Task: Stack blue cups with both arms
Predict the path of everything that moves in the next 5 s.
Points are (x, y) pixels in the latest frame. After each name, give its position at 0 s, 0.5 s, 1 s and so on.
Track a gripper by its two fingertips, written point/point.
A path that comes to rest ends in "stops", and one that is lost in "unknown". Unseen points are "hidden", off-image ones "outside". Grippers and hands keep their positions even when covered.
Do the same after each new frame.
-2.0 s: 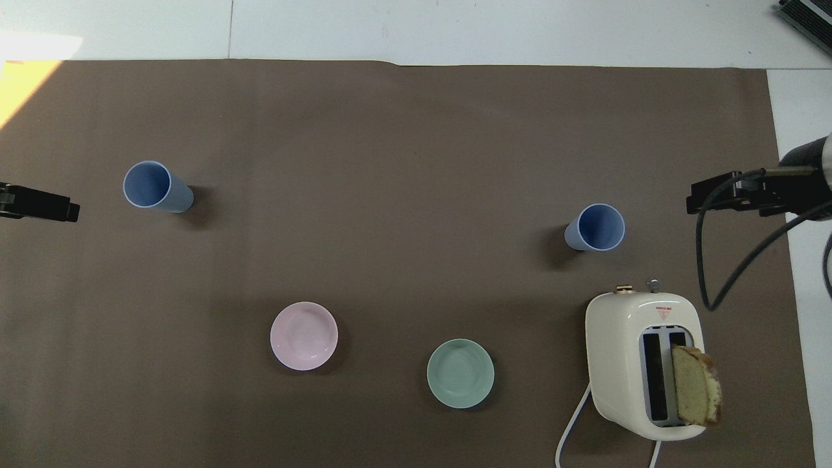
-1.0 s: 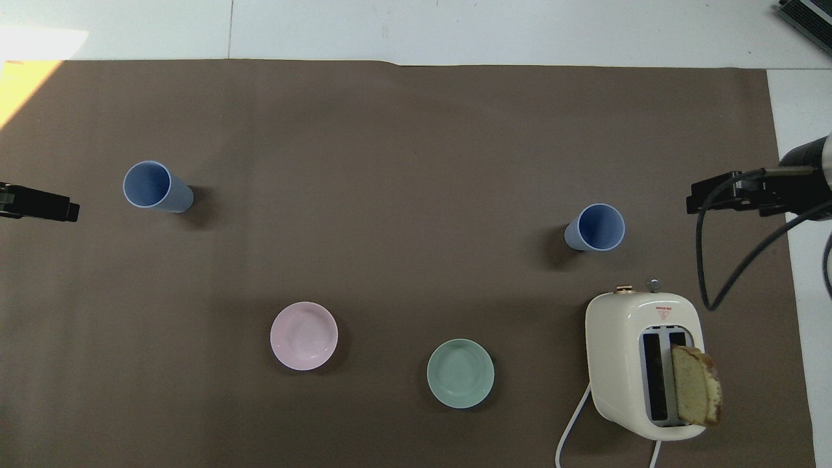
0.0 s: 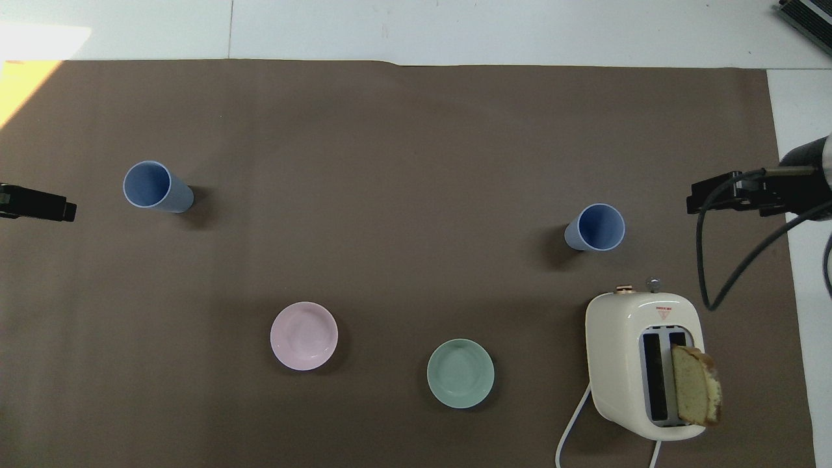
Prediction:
robot's left gripper: (65, 211)/outside (65, 211)/outside (66, 212)/outside (65, 212)/outside (64, 212)/outside (64, 212)/outside (64, 212)/outside (62, 213)/outside (72, 178)/(4, 169) (76, 174)/(18, 163) (111, 171)/(60, 163)

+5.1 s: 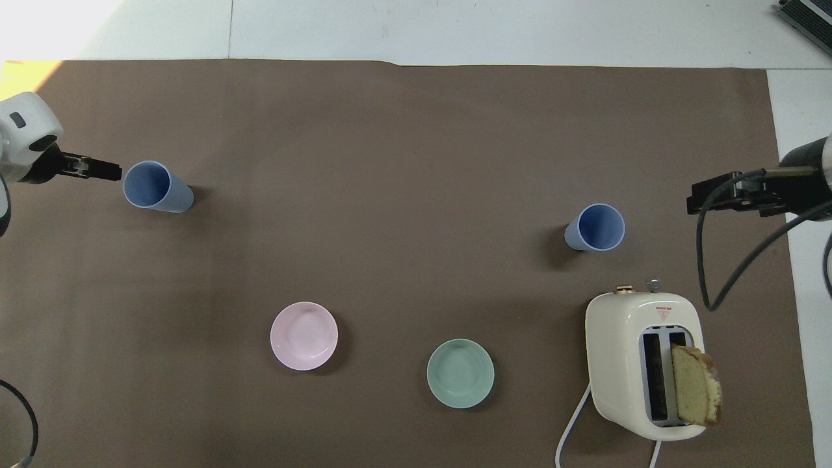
blue cup: (157, 187) (157, 187) (159, 187) (220, 183) (328, 209) (372, 227) stops
robot's left gripper: (114, 172)/(64, 165) (137, 189)/(94, 183) (135, 188)/(123, 187) (200, 174)/(198, 174) (320, 211)/(318, 211) (360, 225)/(343, 225) (329, 195)/(279, 201) (187, 190)/(128, 186) (84, 194)/(14, 185) (74, 201)/(3, 192) (75, 204)/(4, 195)
robot's right gripper: (761, 206)/(691, 204) (761, 206)/(691, 204) (761, 206)/(691, 204) (761, 206)/(691, 204) (761, 206)/(691, 204) (761, 206)/(691, 204) (761, 206)/(691, 204) (761, 206)/(691, 204) (761, 206)/(691, 204) (759, 207)/(690, 205) (720, 202)/(658, 200)

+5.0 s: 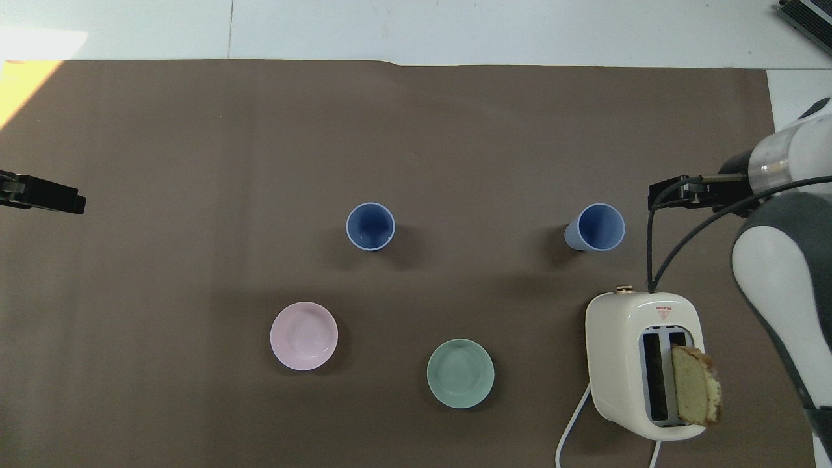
blue cup: (595, 229) (595, 229) (593, 228) (576, 216) (528, 210) (425, 221) (381, 227) (371, 223) stops
robot's right gripper: (715, 202)/(654, 201) (655, 219)/(606, 218) (621, 225)/(593, 226) (603, 215)/(601, 215) (551, 196)/(549, 196) (450, 224)/(448, 223) (409, 233)/(407, 233) (398, 227)/(396, 227) (398, 220)/(396, 220) (393, 219)/(391, 219) (399, 220)/(384, 219)

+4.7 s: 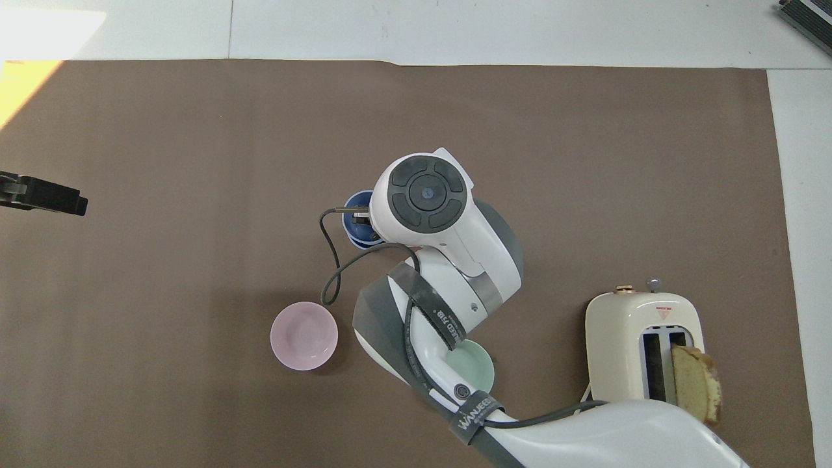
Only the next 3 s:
robot's right gripper: (394, 221)/(392, 220) (406, 220)/(376, 218) (474, 201)/(418, 195) (592, 195)/(523, 192) (676, 188)/(600, 186) (709, 192)/(637, 194) (708, 195)/(637, 197)

